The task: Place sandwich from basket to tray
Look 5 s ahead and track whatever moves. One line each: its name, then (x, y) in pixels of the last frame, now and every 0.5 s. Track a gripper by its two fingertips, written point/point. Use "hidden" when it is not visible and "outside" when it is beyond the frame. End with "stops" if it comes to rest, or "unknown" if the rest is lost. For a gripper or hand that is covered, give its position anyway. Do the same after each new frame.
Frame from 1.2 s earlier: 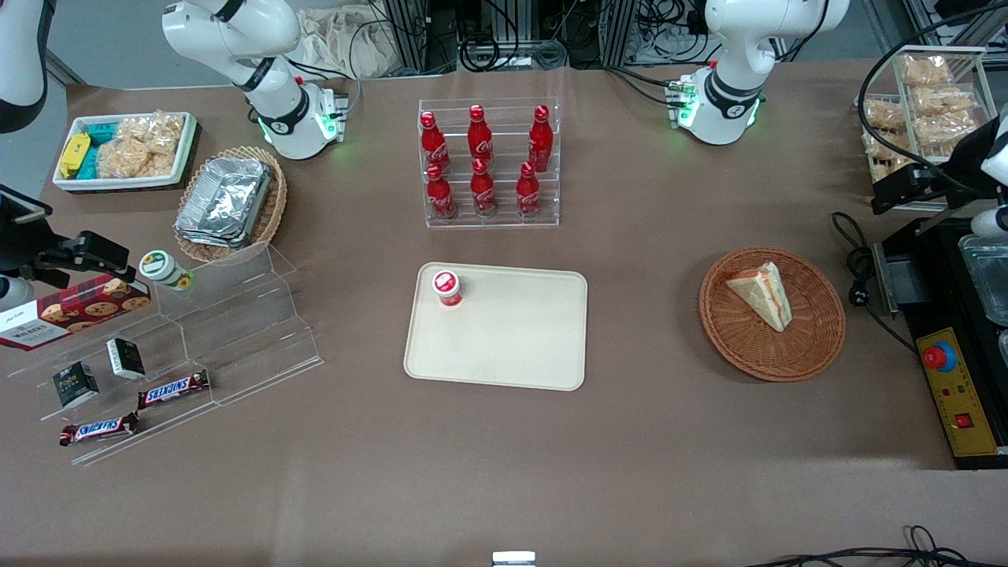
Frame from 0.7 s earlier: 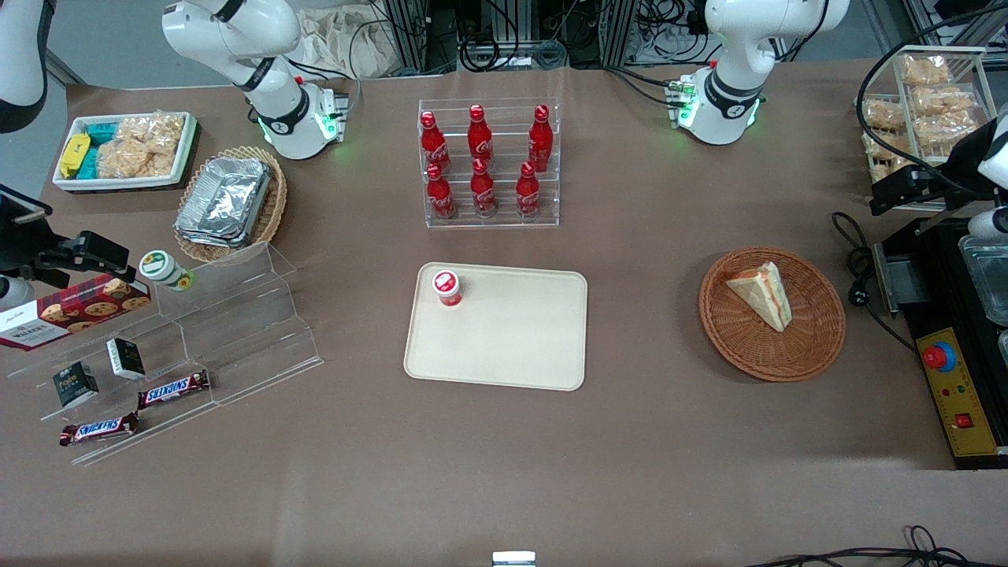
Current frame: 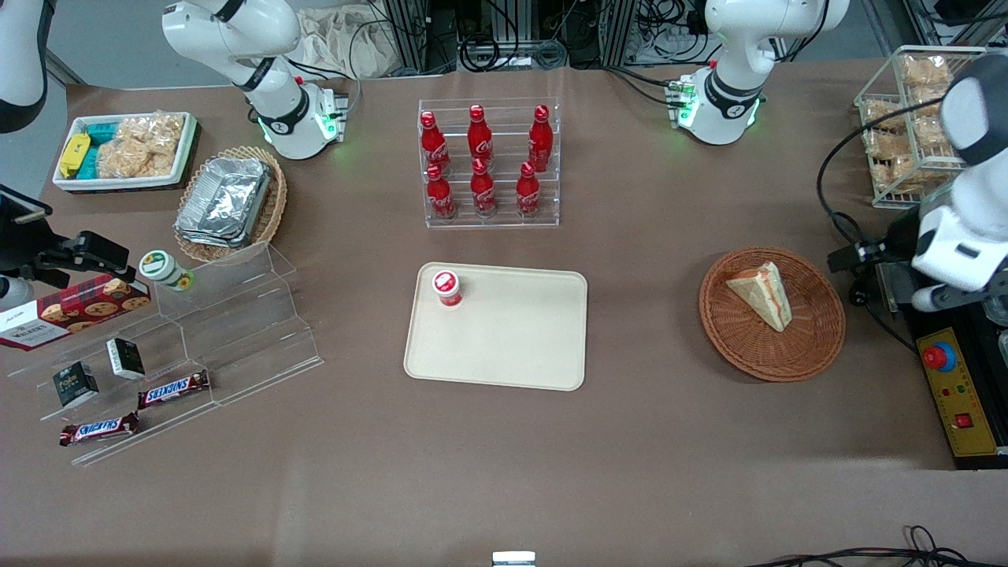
wrapped triangular sandwich: (762, 294) (762, 294) (762, 294) (762, 296) (762, 289) (762, 259) hidden hidden hidden hidden hidden
gripper: (837, 274)/(890, 260) (786, 308)/(825, 285) (761, 319)/(794, 294) (755, 313)/(777, 297) (771, 309)/(781, 302) (772, 277)/(786, 270) (682, 244)/(697, 240) (585, 289)/(598, 286) (561, 319)/(573, 317) (551, 328)/(569, 324) (547, 343)/(586, 332)

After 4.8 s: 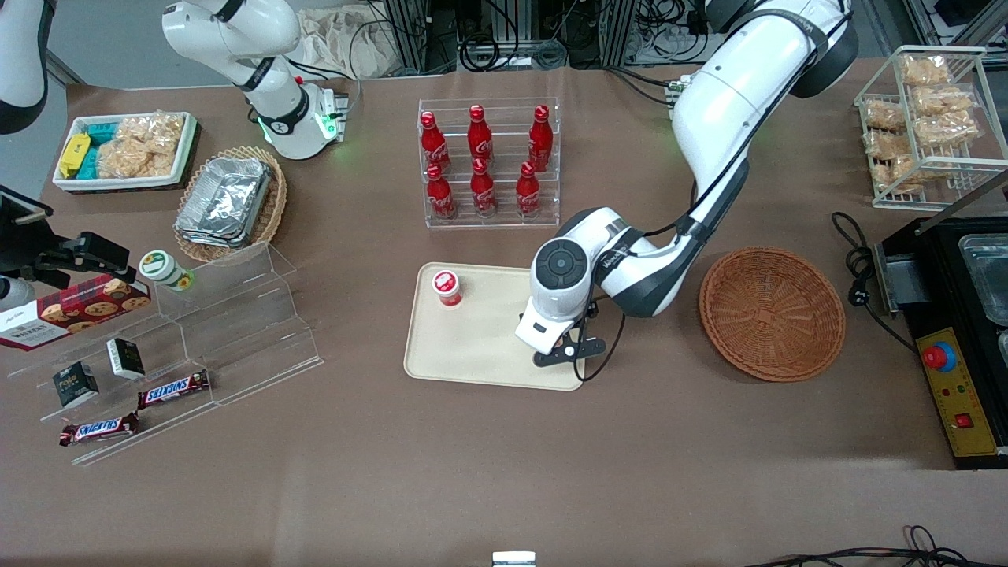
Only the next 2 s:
gripper: (542, 335)/(577, 327) (602, 337)/(643, 316) (708, 295)/(760, 273) (834, 261)/(893, 248) (863, 217)/(924, 209)

